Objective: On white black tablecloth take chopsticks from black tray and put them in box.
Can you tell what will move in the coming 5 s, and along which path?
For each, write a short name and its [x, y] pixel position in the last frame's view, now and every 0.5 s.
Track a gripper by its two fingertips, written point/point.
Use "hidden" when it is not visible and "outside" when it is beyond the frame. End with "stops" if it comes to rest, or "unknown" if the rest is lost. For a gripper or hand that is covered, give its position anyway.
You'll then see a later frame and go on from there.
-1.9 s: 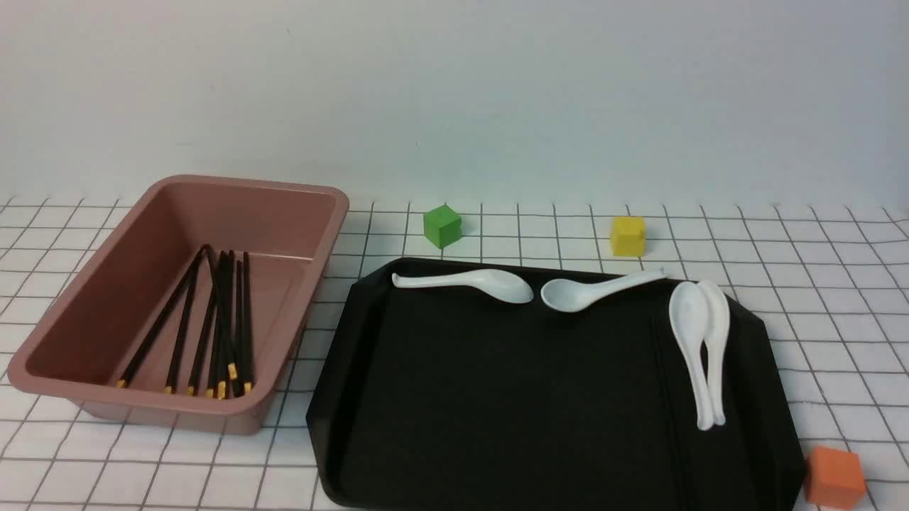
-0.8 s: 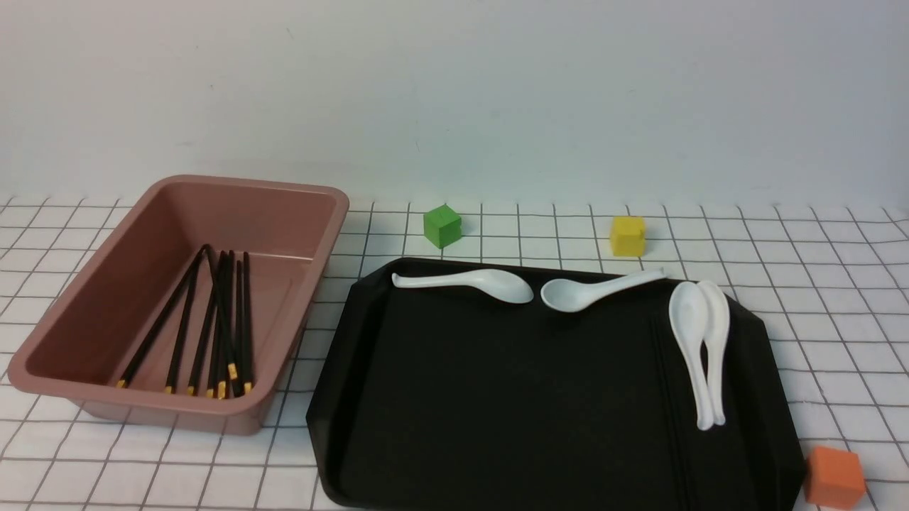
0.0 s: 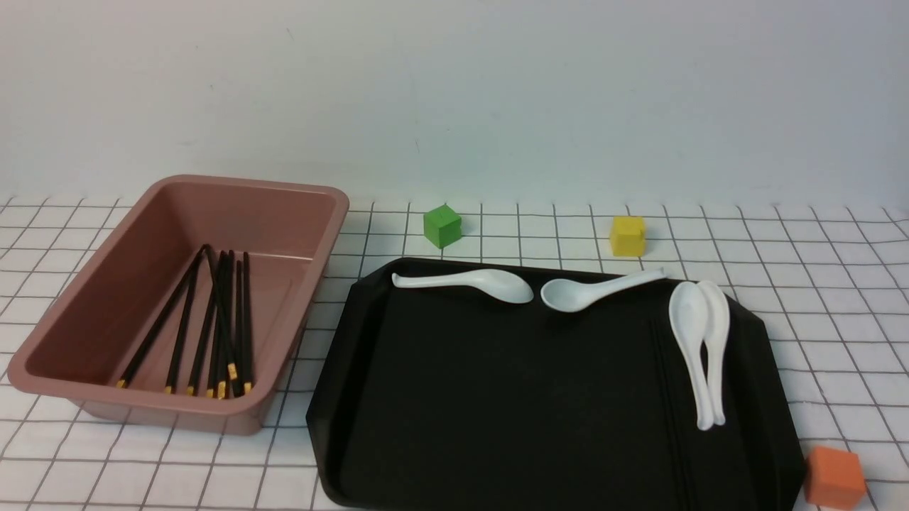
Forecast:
black chopsticks: [672, 410] [672, 410] [672, 410] [672, 410] [672, 410] [649, 371] [610, 305] [380, 192] [205, 258] [215, 299] [222, 324]
robot's right gripper: outside outside [907, 465]/outside [727, 486]/[751, 485] [666, 486]/[706, 485] [678, 490]/[693, 490] [679, 421]/[695, 422] [344, 244]/[358, 246] [206, 300]/[227, 296] [293, 191]/[297, 190] outside

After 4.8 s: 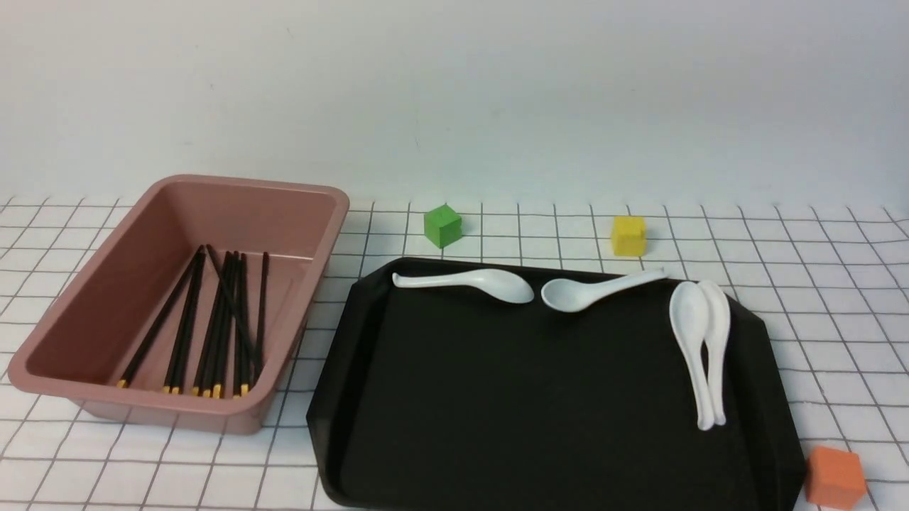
robot's right gripper: outside [806, 203]/[806, 202] [774, 458]/[776, 456] [768, 498]/[769, 496] [798, 489]/[801, 486] outside outside stops

